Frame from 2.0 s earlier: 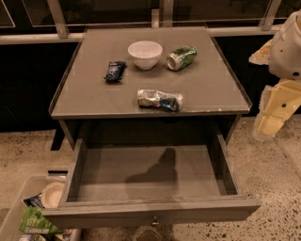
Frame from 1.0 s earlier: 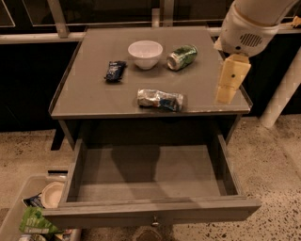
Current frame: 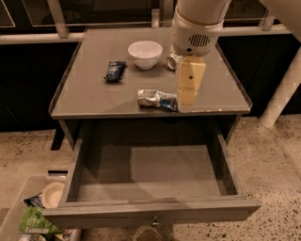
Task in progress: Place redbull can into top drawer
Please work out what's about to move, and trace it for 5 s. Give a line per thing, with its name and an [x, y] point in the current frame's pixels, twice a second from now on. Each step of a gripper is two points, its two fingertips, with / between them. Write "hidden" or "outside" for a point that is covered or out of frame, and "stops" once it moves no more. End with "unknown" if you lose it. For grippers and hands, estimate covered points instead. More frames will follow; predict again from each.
robot gripper: [184, 110]/[171, 50] [181, 114]/[168, 52] [173, 117]/[162, 58] [164, 119]/[153, 65] [156, 125]/[144, 74] [151, 129]/[137, 80] [150, 131]/[137, 80] [156, 131]/[145, 82] [160, 132]/[150, 84] [158, 126]/[151, 88] [156, 114]/[152, 94]

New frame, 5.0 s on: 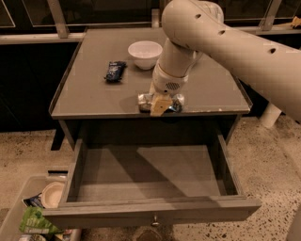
silver and blue Red Bull can: [161, 103] [161, 103] [161, 103] [162, 104] [166, 107] [166, 110] [167, 112] [176, 120] [184, 129] [190, 144] [191, 172]
robot gripper: [156, 114]/[152, 94] [156, 114]/[152, 95] [156, 114]/[152, 95] [157, 115]/[153, 95] [159, 118]/[155, 97] [160, 121]/[156, 100] [161, 124]/[157, 102] [169, 133]/[164, 109] [177, 141]/[172, 117] [183, 156]/[178, 132] [185, 183]/[180, 159]

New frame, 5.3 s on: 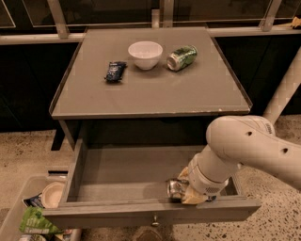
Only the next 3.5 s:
silver and blue Red Bull can: [192, 190] [192, 182] [191, 158] [191, 169] [190, 172] [190, 173] [190, 179] [192, 183]
robot gripper: [186, 201]/[181, 178] [186, 194]/[181, 171] [185, 169]/[181, 148] [185, 179]/[182, 159] [184, 182]/[182, 162] [184, 182]/[182, 162] [184, 189]/[181, 166] [186, 195]/[182, 154]

